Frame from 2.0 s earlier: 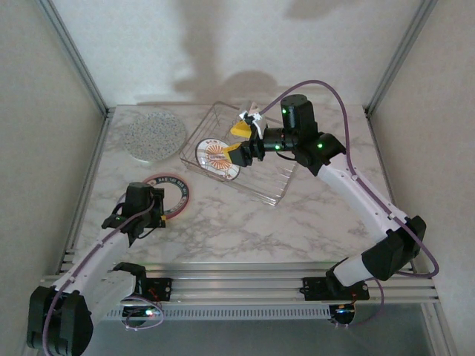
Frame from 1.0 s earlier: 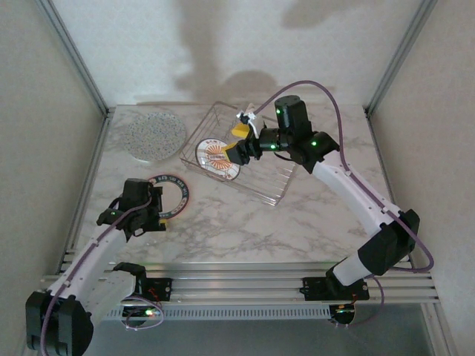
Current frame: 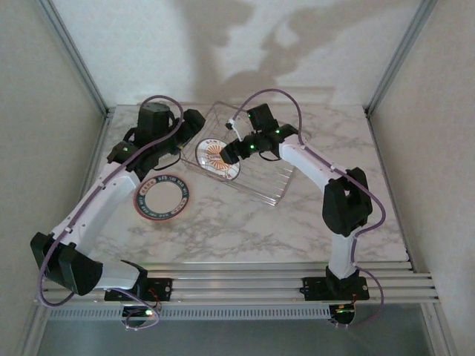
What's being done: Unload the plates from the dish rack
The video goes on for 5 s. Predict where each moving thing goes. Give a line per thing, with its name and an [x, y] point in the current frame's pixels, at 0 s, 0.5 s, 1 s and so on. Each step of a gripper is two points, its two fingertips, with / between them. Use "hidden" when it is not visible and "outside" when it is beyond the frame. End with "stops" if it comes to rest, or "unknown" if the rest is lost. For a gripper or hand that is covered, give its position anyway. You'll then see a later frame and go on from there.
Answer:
white plate with orange sunburst: [217, 159] [217, 159] [217, 159] [217, 159] [217, 159] [222, 146] [232, 124] [241, 102] [240, 103] [238, 104] [215, 131]
robot's left gripper: [186, 135]/[201, 119] [194, 134]/[211, 122] [194, 134]/[211, 122] [193, 132]/[210, 120] [191, 133]/[208, 120] [190, 134]/[207, 121] [202, 131]/[217, 118] [216, 130]/[227, 116] [222, 122]/[226, 114] [224, 116]/[225, 115] [202, 123]/[202, 122]
robot's right gripper: [222, 156]/[235, 147] [221, 155]/[229, 149] [221, 152]/[225, 149] [224, 150]/[225, 149] [224, 149]/[225, 148] [229, 134]/[230, 132] [250, 110]/[252, 109] [260, 99]/[261, 99] [256, 98]/[258, 98] [258, 102]/[259, 103] [253, 105]/[266, 106]

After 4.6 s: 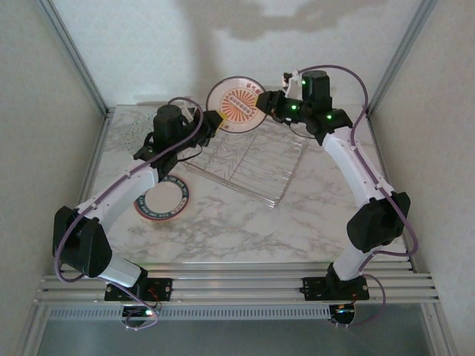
white plate with orange sunburst: [237, 105] [210, 138] [182, 171] [161, 198] [161, 199] [161, 198] [160, 197] [159, 198] stops
robot's left gripper: [223, 118]/[224, 117] [192, 128]/[193, 127] [156, 182]/[156, 180] [154, 213]/[154, 211] [155, 211]/[155, 210] [155, 213]/[155, 207] [155, 213]/[156, 199] [155, 215]/[157, 197] [156, 216]/[156, 194] [157, 218]/[157, 195] [159, 220]/[158, 197]
robot's right gripper: [254, 103]/[260, 107] [249, 113]/[263, 110] [234, 158]/[245, 138] [230, 176]/[237, 155] [228, 177]/[235, 155] [227, 177]/[234, 156] [226, 176]/[233, 155] stops

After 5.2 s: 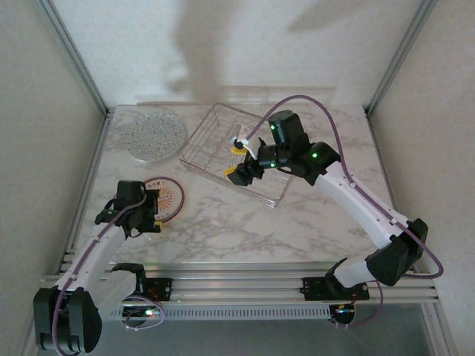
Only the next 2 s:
robot's left gripper: [159, 221]/[158, 197] [157, 215]/[156, 191] [129, 149]/[140, 122] [95, 189]/[117, 170] [108, 183]/[131, 169]
robot's right gripper: [225, 173]/[232, 153] [225, 173]/[232, 153] [263, 124]/[292, 113] [321, 173]/[348, 179] [308, 169]/[333, 170]

